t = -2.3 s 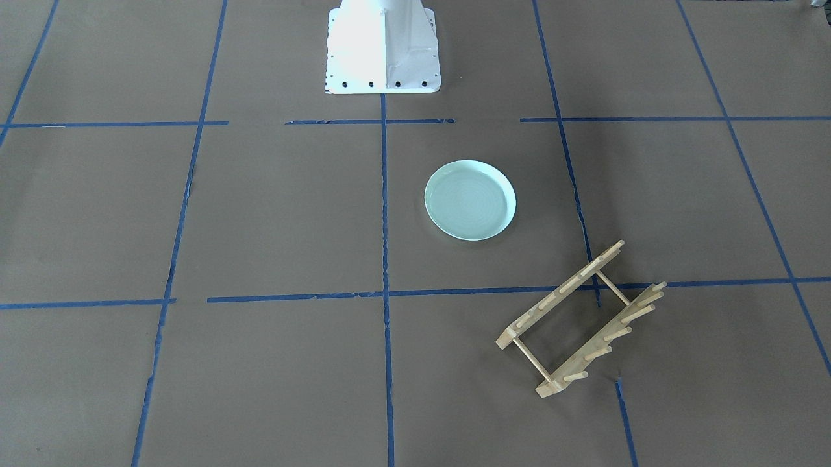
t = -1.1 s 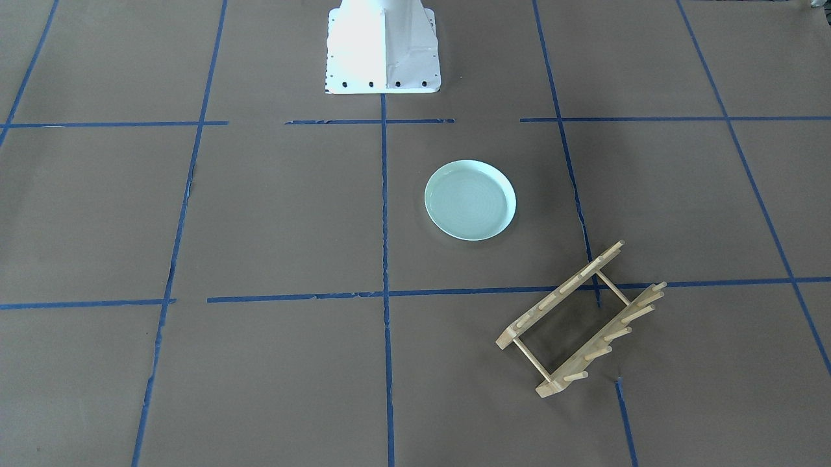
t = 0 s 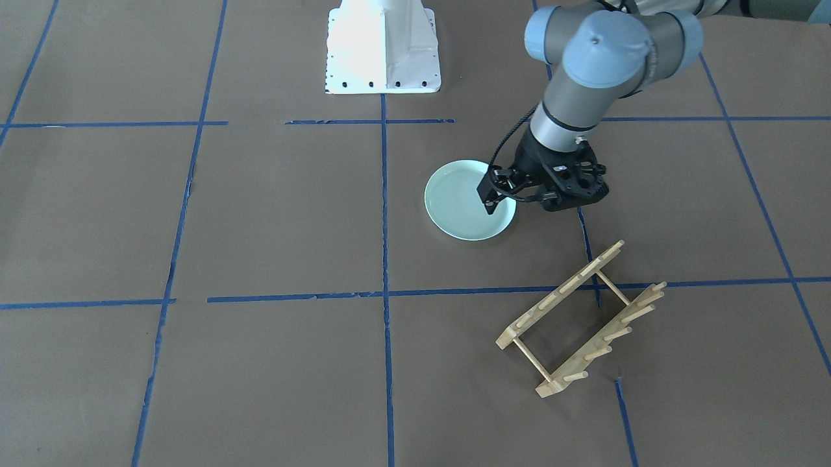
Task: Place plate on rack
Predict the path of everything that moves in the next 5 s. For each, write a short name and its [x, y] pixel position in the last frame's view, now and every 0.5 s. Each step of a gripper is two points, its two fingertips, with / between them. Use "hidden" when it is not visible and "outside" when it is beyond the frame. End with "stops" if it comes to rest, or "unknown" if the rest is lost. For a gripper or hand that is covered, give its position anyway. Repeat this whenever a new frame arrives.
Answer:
pale green plate: [470, 200] [470, 200] [470, 200] [470, 200] [472, 200] [474, 200] [476, 200] [463, 199] [445, 198] [452, 206] [535, 243]
robot's left gripper: [536, 202]/[490, 211] [469, 204]/[425, 223] [453, 211]/[422, 225] [443, 213]/[427, 220] [440, 212]/[428, 217] [440, 213]/[432, 217] [438, 215]/[436, 216] [426, 215]/[425, 216] [396, 183]/[394, 183] [437, 176]/[436, 176] [569, 230]/[568, 229]

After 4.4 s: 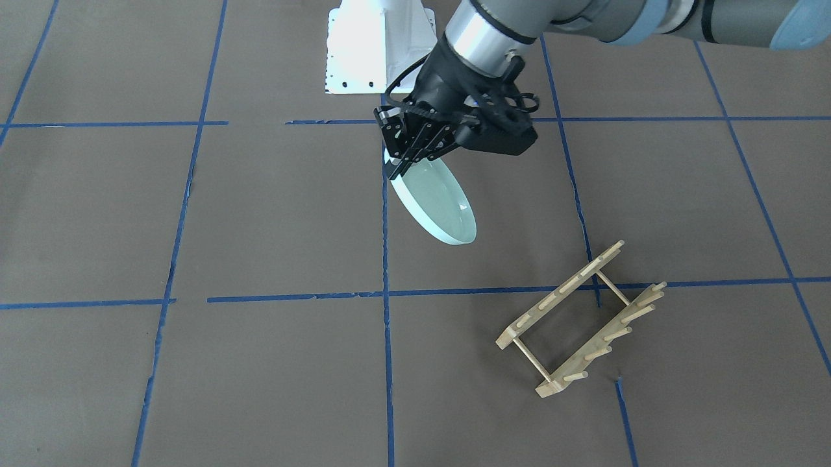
pale green plate: [432, 197] [515, 234] [577, 266] [590, 289] [602, 312] [609, 330] [591, 323] [576, 323] [570, 331] stops
robot's left gripper: [413, 176]/[412, 175] [542, 208]/[541, 207] [630, 292]/[630, 292] [617, 320]/[617, 320] [610, 318]/[611, 318] [617, 314]/[617, 313] [587, 306]/[587, 305] [586, 304]/[583, 302] [590, 290]/[580, 285] [648, 261]/[620, 261] [768, 234]/[718, 231]

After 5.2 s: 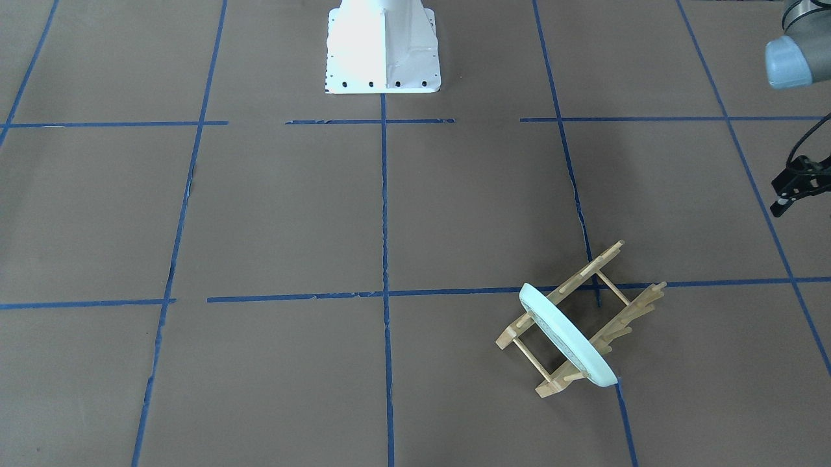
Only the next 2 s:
robot's left gripper: outside/[777, 214] outside outside outside outside

